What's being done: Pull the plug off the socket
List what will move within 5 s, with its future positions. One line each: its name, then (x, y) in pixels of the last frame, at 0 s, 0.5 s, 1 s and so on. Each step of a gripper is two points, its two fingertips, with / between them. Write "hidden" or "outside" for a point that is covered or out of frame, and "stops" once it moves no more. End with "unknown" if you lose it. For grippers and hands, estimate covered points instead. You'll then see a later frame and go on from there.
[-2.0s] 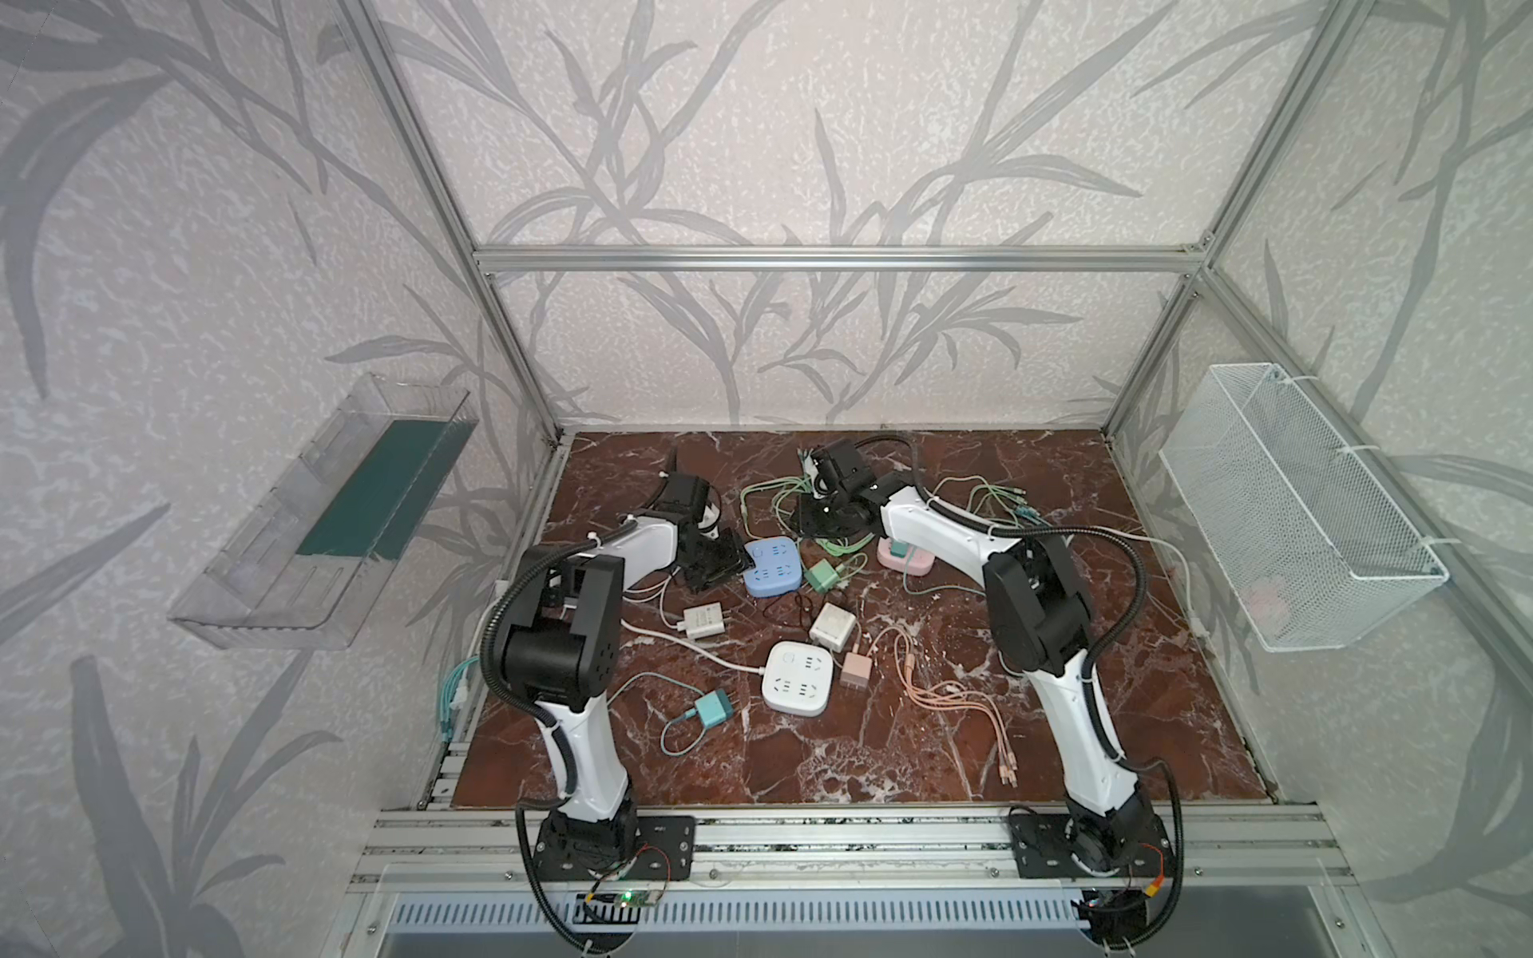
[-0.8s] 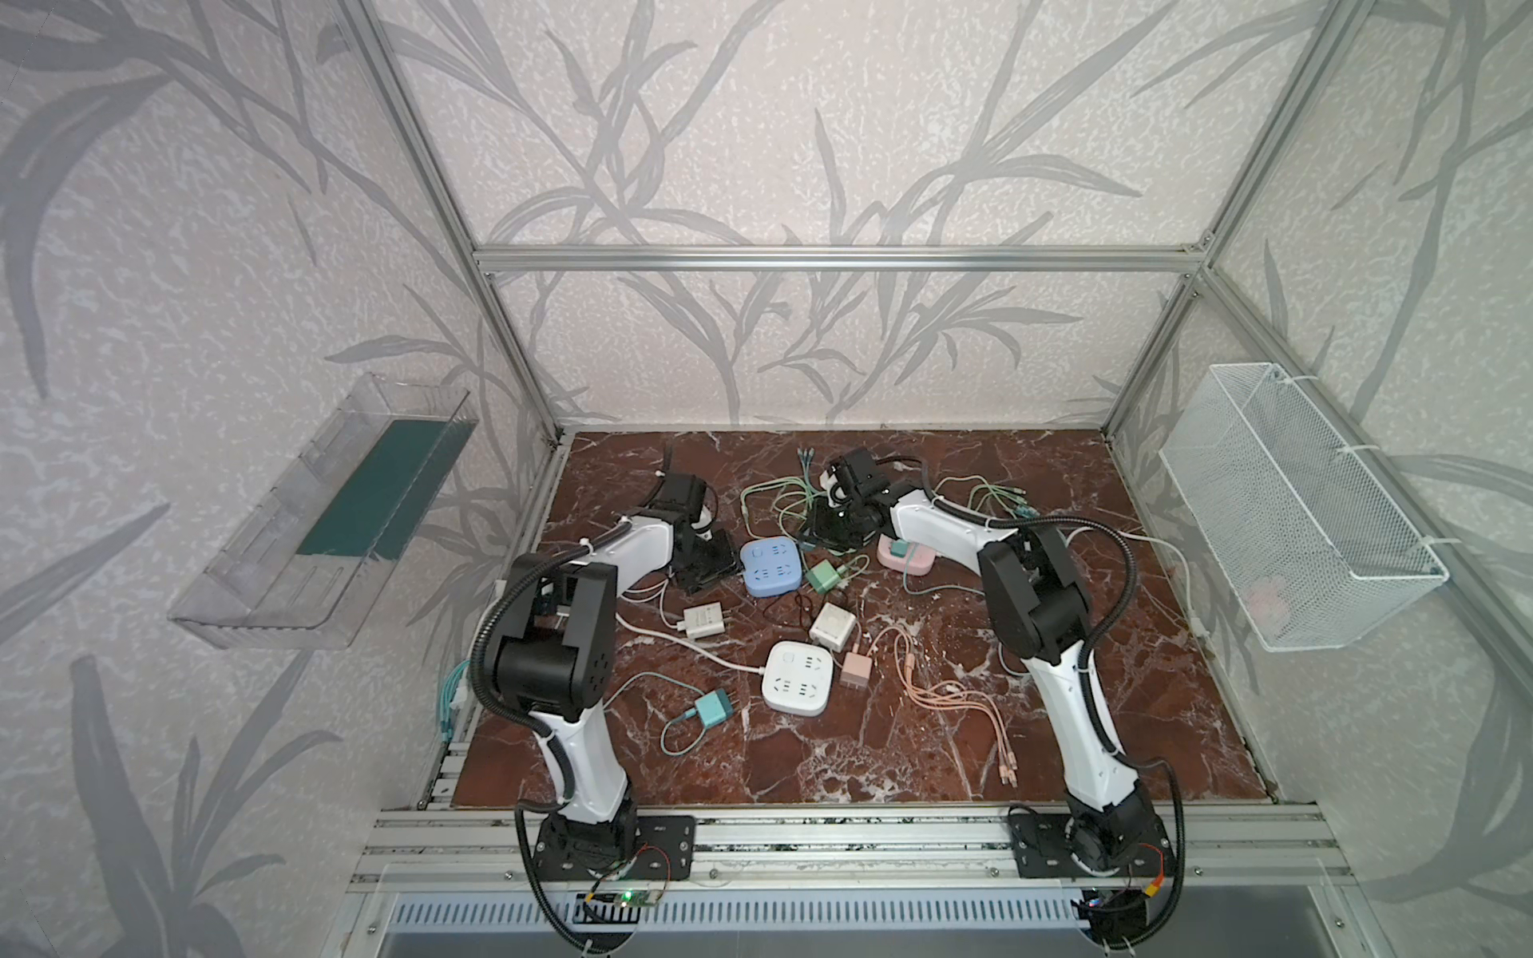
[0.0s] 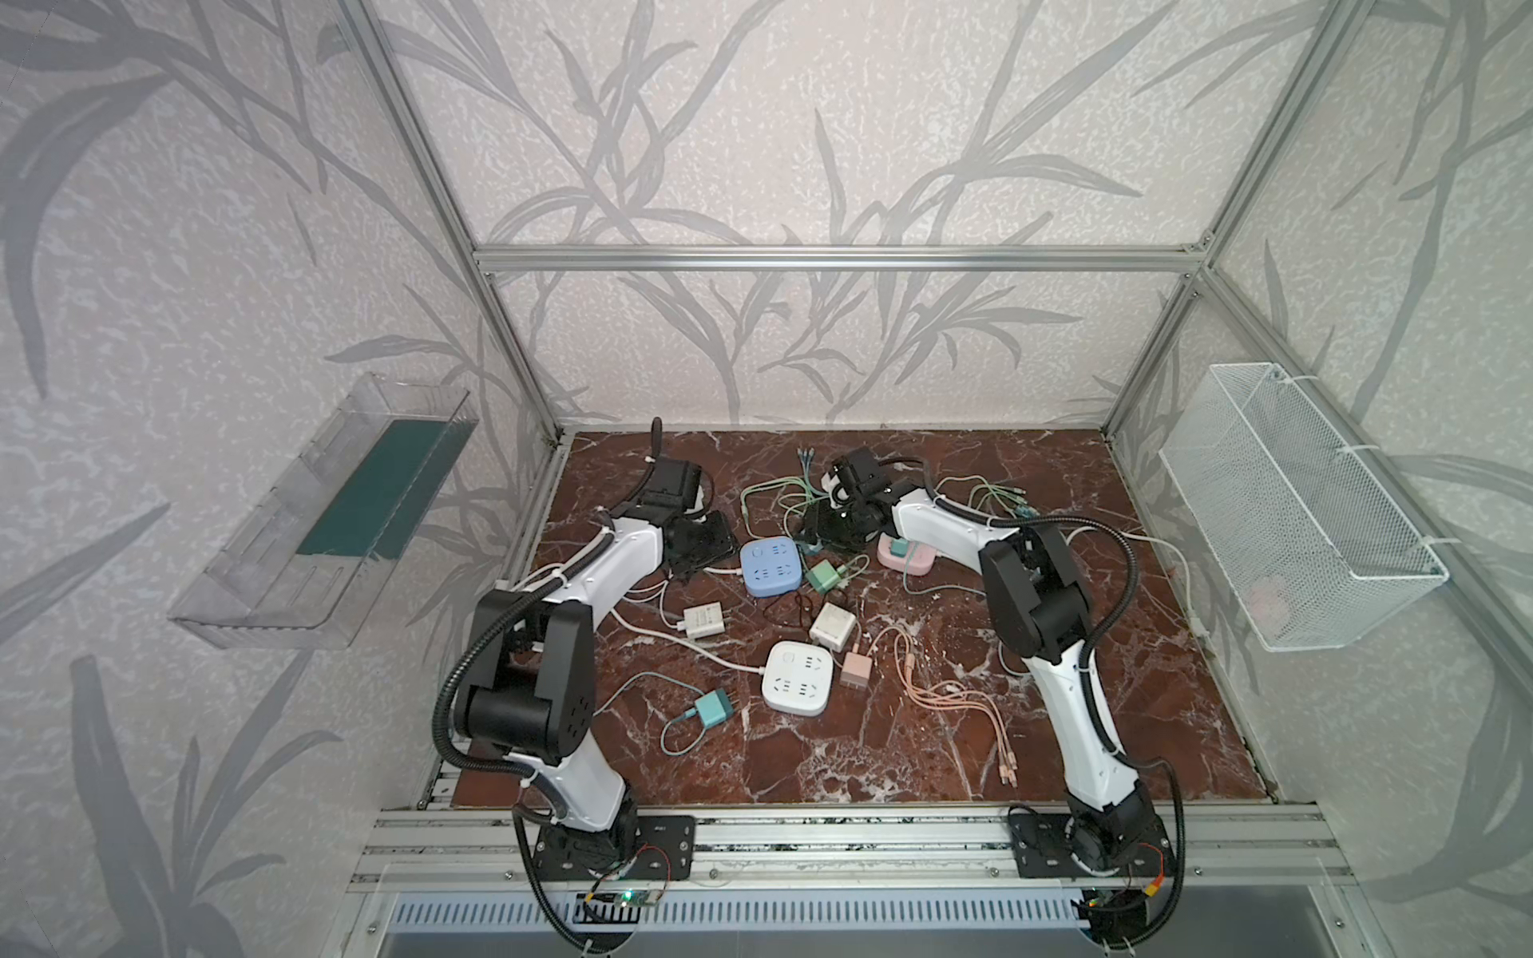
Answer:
robot's left gripper: (715, 556)/(738, 545) (716, 555)/(739, 544) (716, 557)/(740, 546) (716, 557)/(739, 546) (717, 556)/(740, 546) (741, 543)/(769, 536) (816, 526)/(848, 526) (871, 545)/(904, 549) stops
robot's right gripper: (795, 535)/(819, 543) (801, 539)/(827, 547) (802, 534)/(828, 540) (789, 513)/(814, 517) (799, 518)/(826, 521) (815, 517)/(841, 516) (910, 513)/(935, 515) (951, 541)/(972, 548) (933, 554)/(951, 562) (928, 544)/(945, 553) (925, 541)/(942, 549)

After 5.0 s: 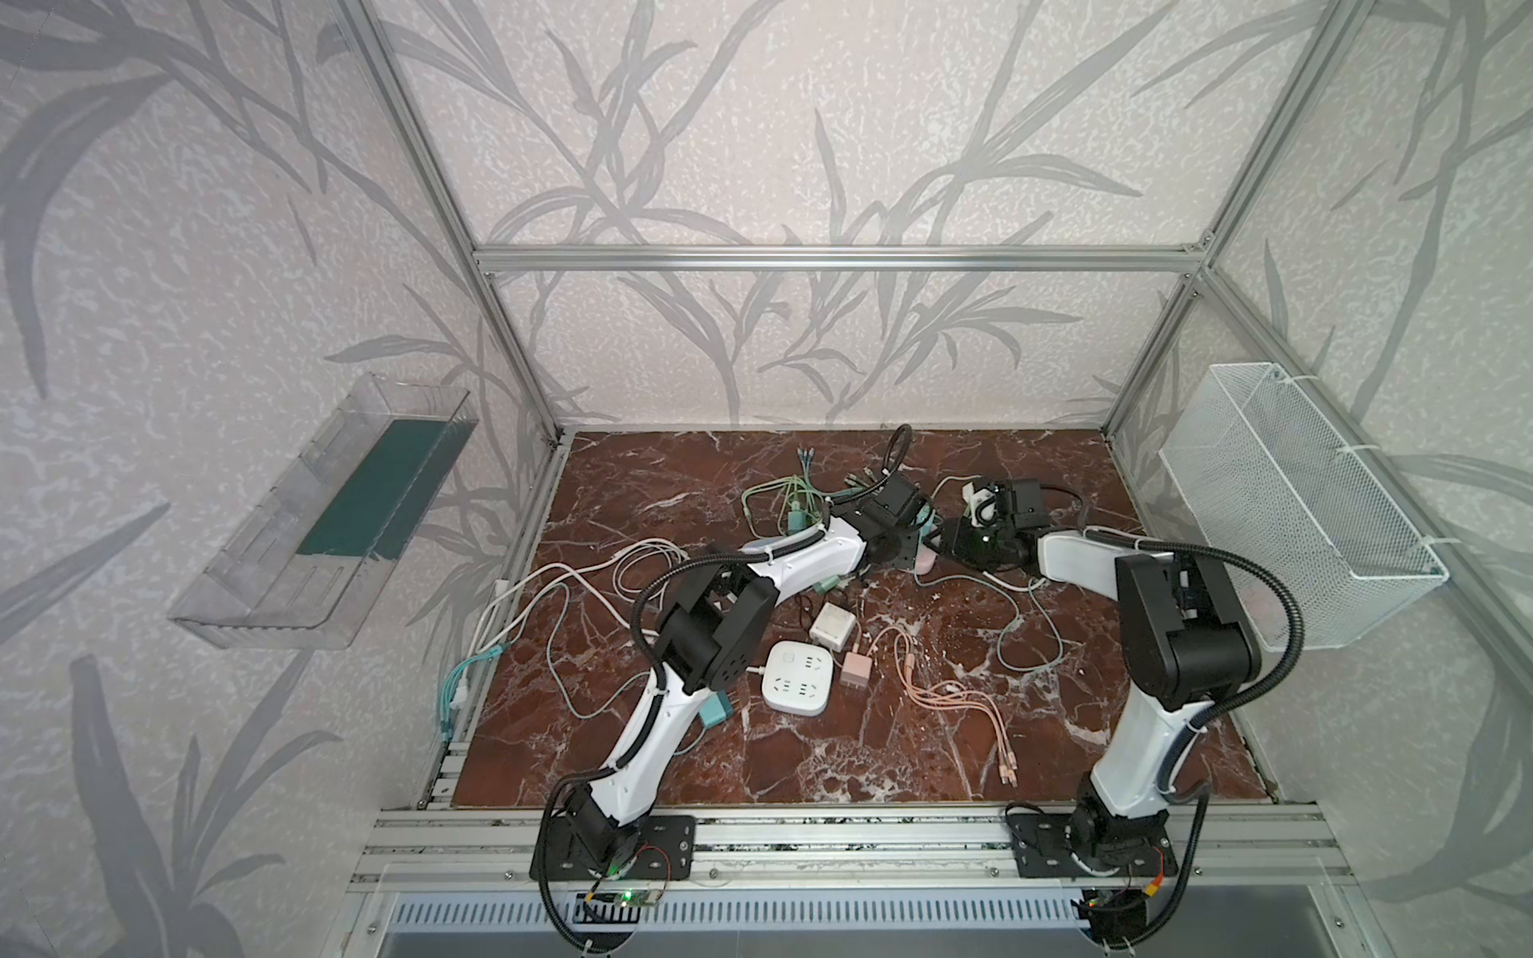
robot's left gripper: (883, 545)/(909, 549) (895, 542)/(911, 545) (897, 543)/(909, 546) (898, 551)/(910, 554) (903, 557)/(915, 560) (905, 559)/(917, 562) (904, 562)/(917, 566) (906, 562)/(919, 567) (907, 563)/(919, 566) (905, 562)/(917, 566) (929, 552)/(941, 557)

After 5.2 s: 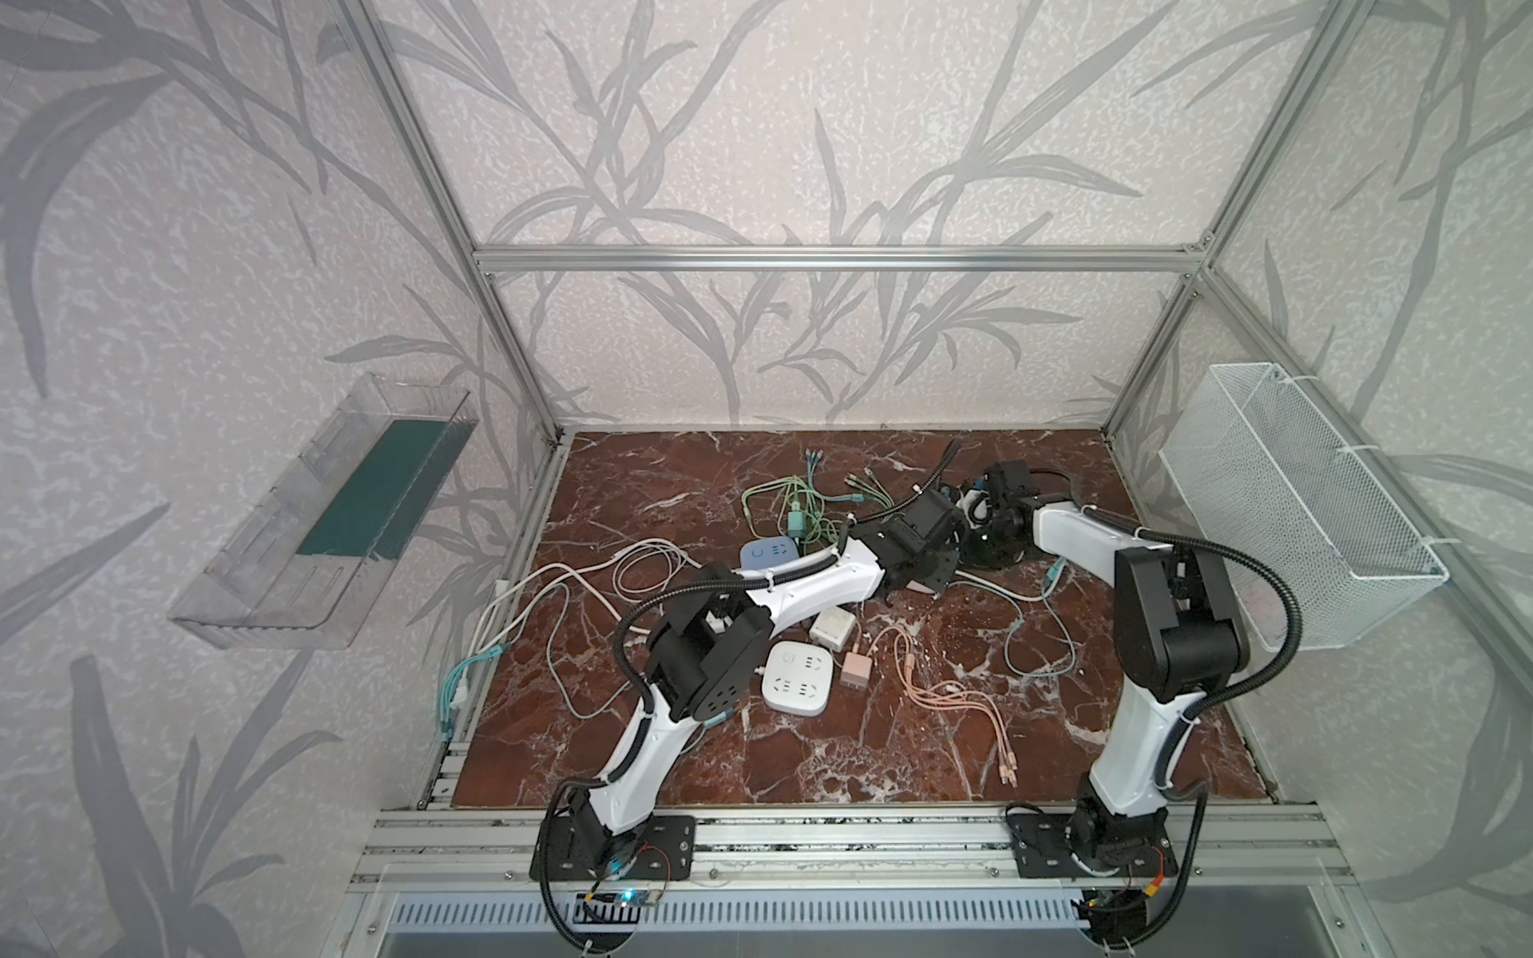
robot's left gripper: (931, 553)/(943, 559) (919, 565)/(932, 570) (918, 595)/(931, 598) (926, 609)/(940, 612) (923, 620)/(938, 622) (913, 621)/(936, 624) (892, 628)/(918, 632) (875, 615)/(903, 619) (874, 550)/(905, 551) stops
robot's right gripper: (940, 560)/(959, 562) (940, 559)/(960, 561) (939, 546)/(961, 549) (941, 548)/(965, 550) (942, 549)/(966, 551) (944, 550)/(968, 553) (945, 550)/(970, 553) (943, 548)/(970, 550) (939, 553)/(968, 541) (935, 557)/(958, 533) (924, 552)/(941, 526)

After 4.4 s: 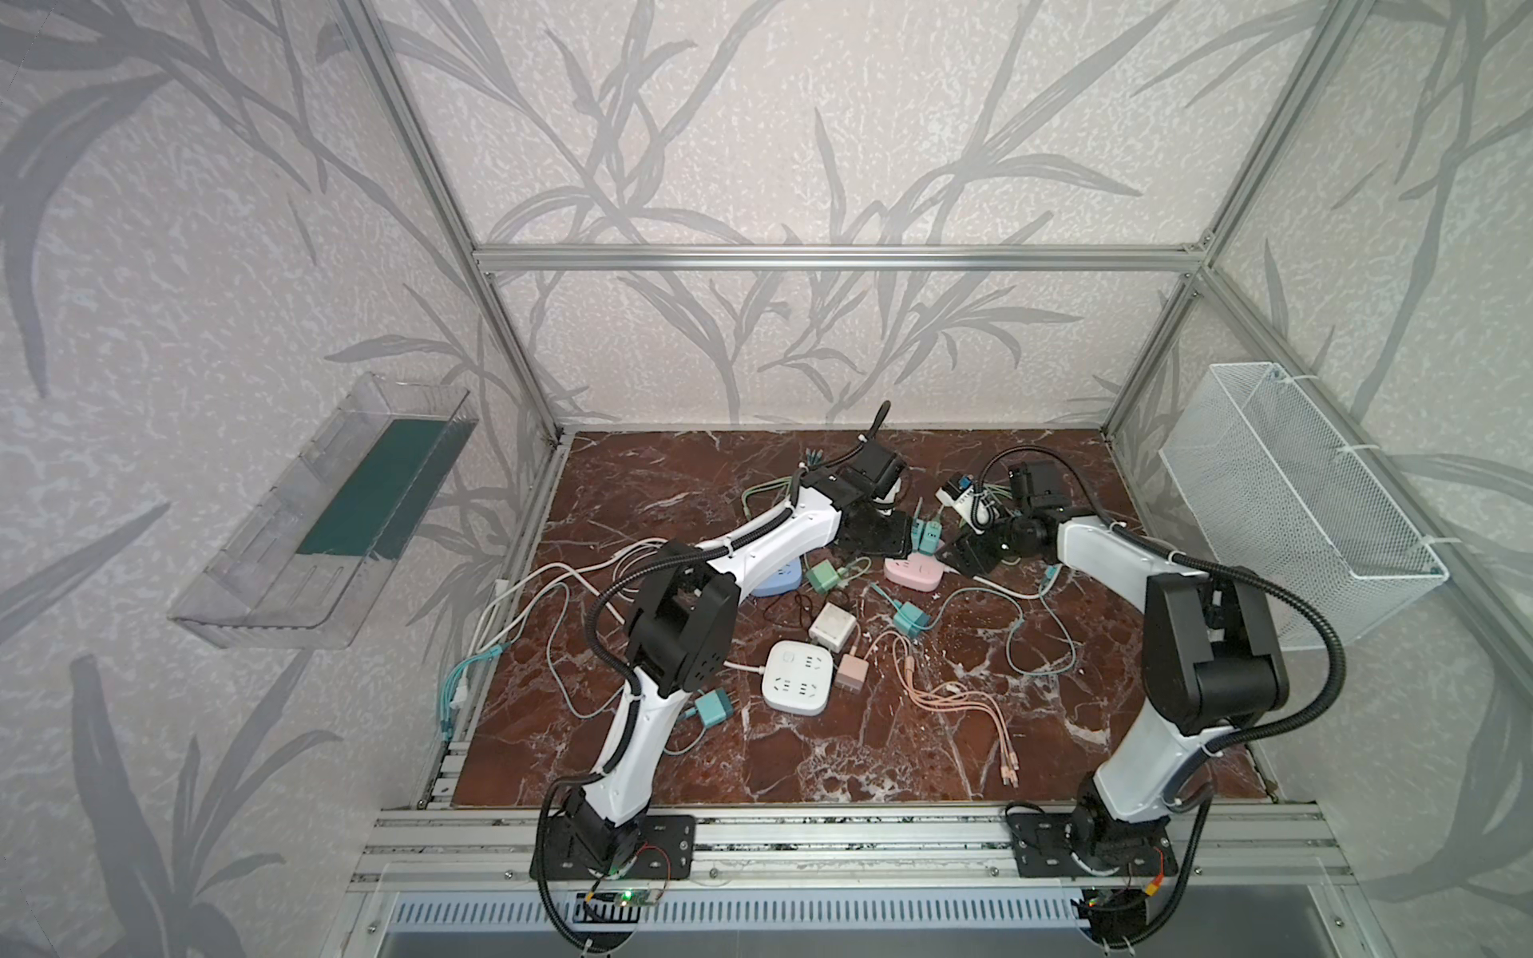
robot's right gripper: (937, 557)/(961, 534) (927, 552)/(946, 526) (923, 558)/(936, 535) (923, 557)/(934, 539) (921, 557)/(931, 540) (919, 555)/(930, 539) (920, 556)/(931, 540) (920, 557)/(931, 540) (921, 556)/(933, 539) (930, 552)/(944, 537) (957, 558)/(974, 546)

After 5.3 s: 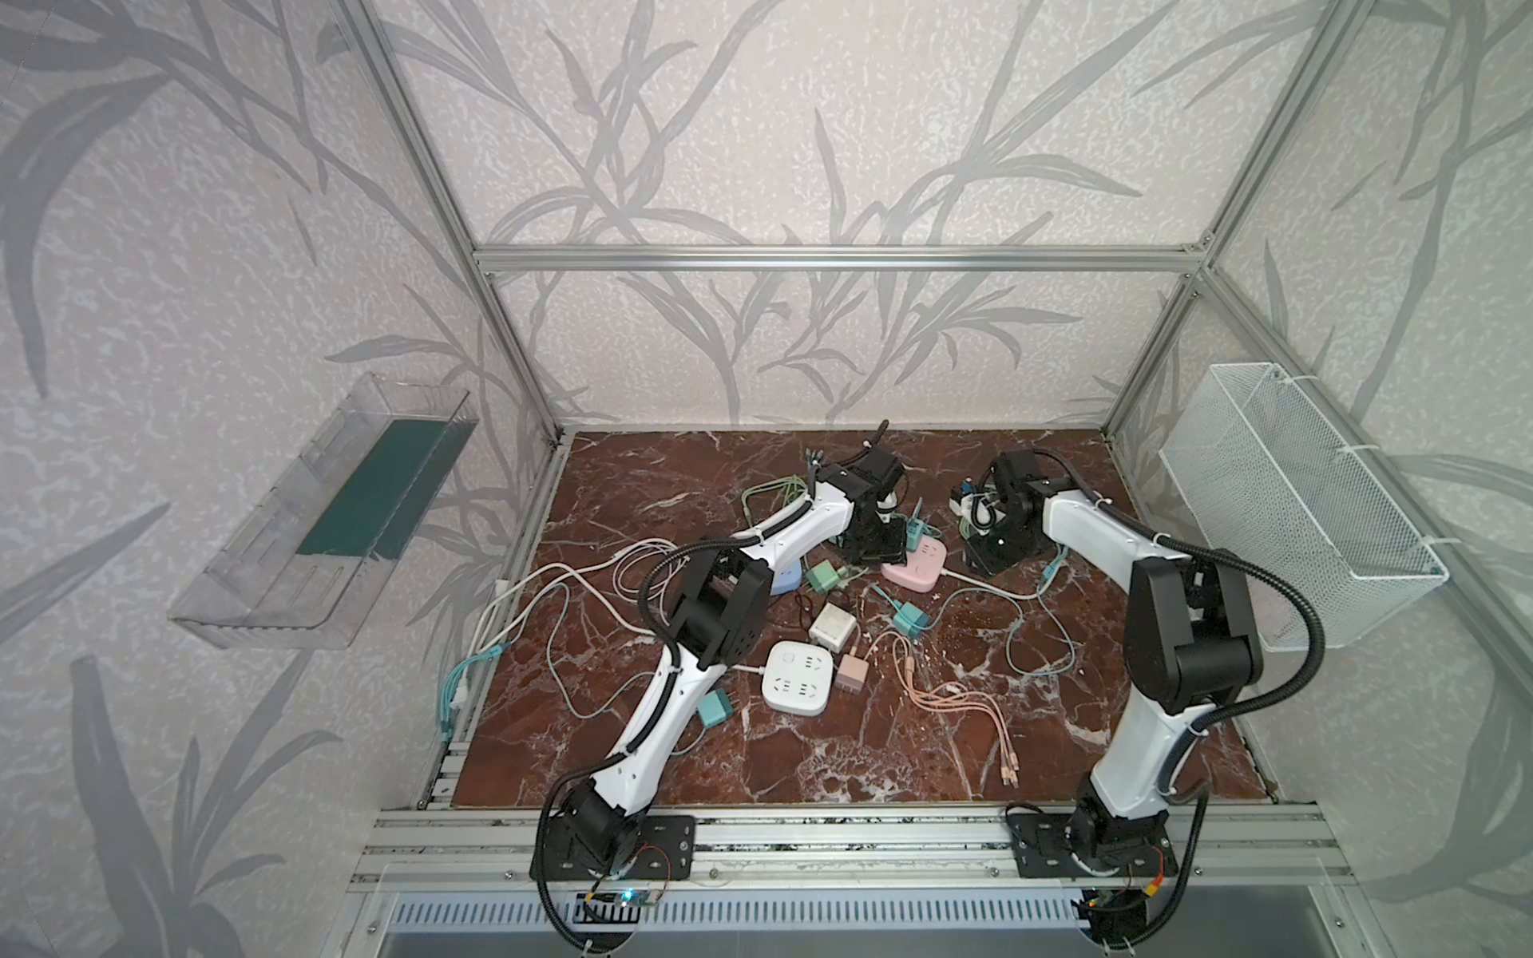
robot's left gripper: (883, 565)/(906, 564) (883, 565)/(906, 564) (883, 564)/(907, 564) (880, 561)/(904, 562) (884, 538)/(909, 539) (901, 535)/(927, 538) (895, 543)/(920, 548) (900, 540)/(921, 546) stops
robot's right gripper: (969, 569)/(987, 558) (980, 572)/(999, 562) (981, 570)/(1001, 559) (974, 572)/(1002, 559) (965, 557)/(1001, 544) (944, 560)/(961, 560) (933, 564)/(950, 567) stops

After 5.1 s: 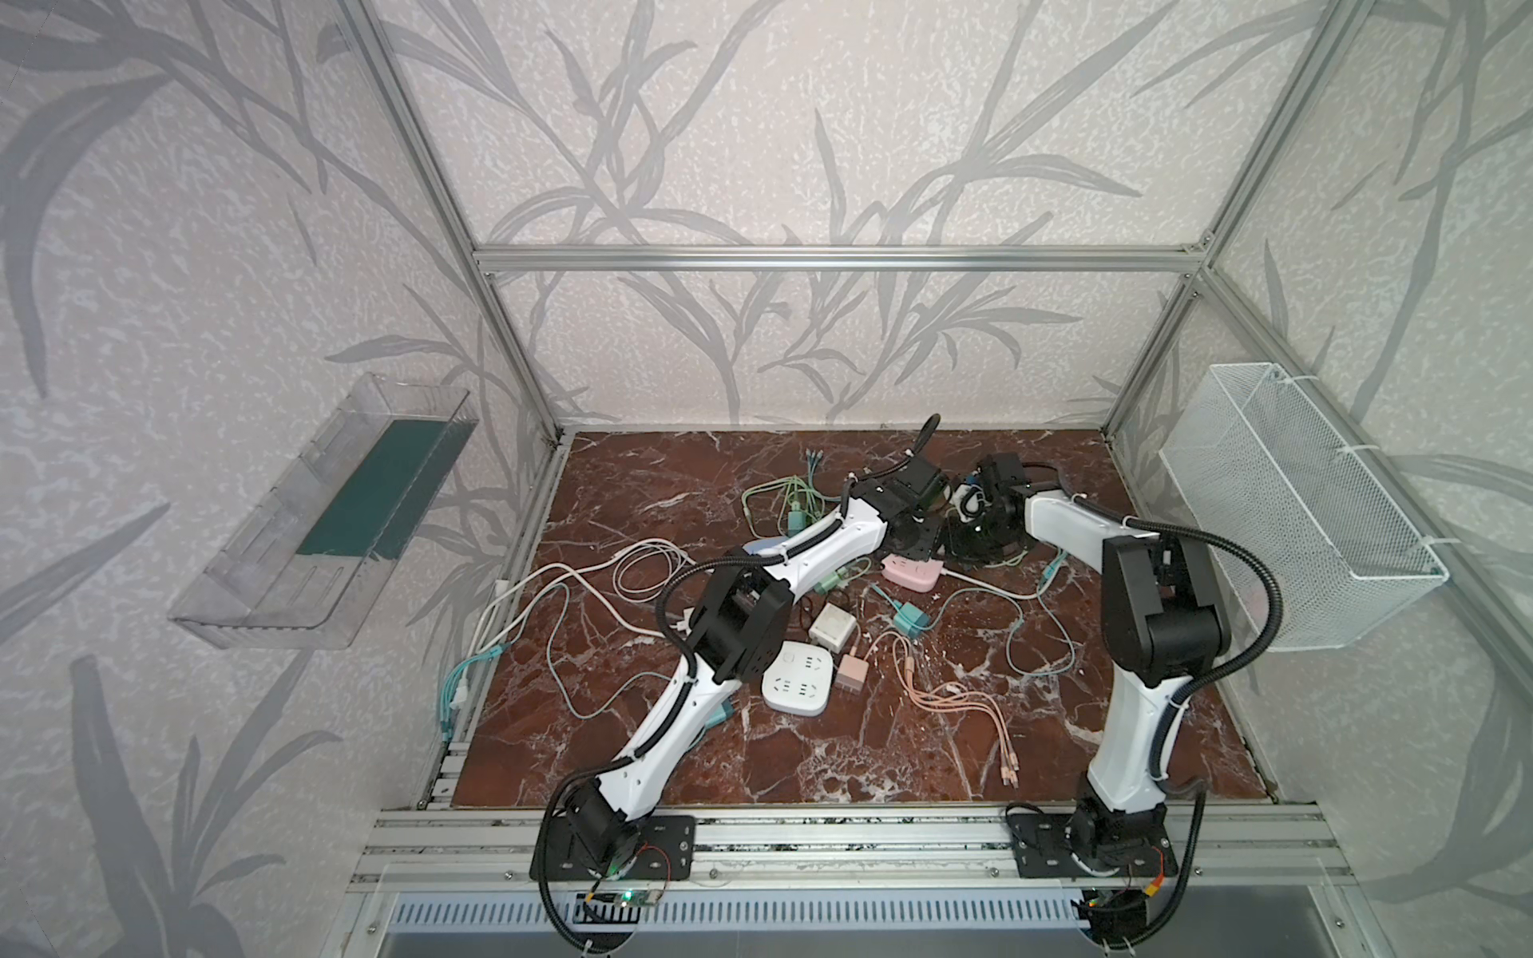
robot's left gripper: (909, 542)/(921, 546) (911, 541)/(922, 546) (910, 544)/(922, 549) (911, 544)/(922, 550) (916, 529)/(928, 534) (911, 514)/(923, 518) (904, 519)/(915, 520) (901, 523)/(911, 523) (891, 529)/(911, 526) (861, 524)/(894, 524) (837, 492)/(877, 496)
robot's right gripper: (932, 558)/(946, 559) (933, 557)/(947, 558) (930, 556)/(945, 557) (930, 557)/(945, 559) (929, 557)/(944, 559) (929, 557)/(944, 558) (922, 557)/(942, 559) (919, 554)/(941, 556) (932, 553)/(957, 555) (972, 546)/(1010, 544) (997, 557)/(1048, 553)

